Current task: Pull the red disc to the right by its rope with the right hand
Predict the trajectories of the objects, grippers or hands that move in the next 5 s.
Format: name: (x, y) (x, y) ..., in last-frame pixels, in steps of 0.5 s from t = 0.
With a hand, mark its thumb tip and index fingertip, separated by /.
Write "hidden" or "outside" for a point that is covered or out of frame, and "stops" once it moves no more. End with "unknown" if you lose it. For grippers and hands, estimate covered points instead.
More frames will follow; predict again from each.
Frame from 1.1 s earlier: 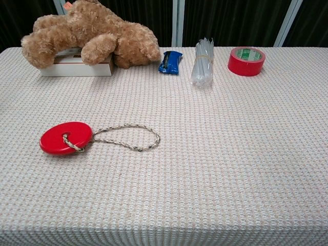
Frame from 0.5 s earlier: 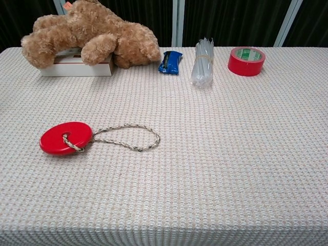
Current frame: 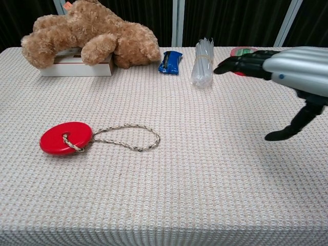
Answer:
red disc with rope: (66, 138) (66, 138) (66, 138) (66, 138) (75, 137) (89, 136) (137, 130) (246, 122) (291, 120) (307, 120) (307, 120)
right robot hand: (266, 138)/(215, 72) (206, 167)/(148, 120) (190, 174)/(136, 133) (184, 173)/(133, 133) (183, 153)/(149, 126) (183, 125)/(175, 119) (275, 88)/(272, 85) outside outside outside (319, 61)/(314, 57)

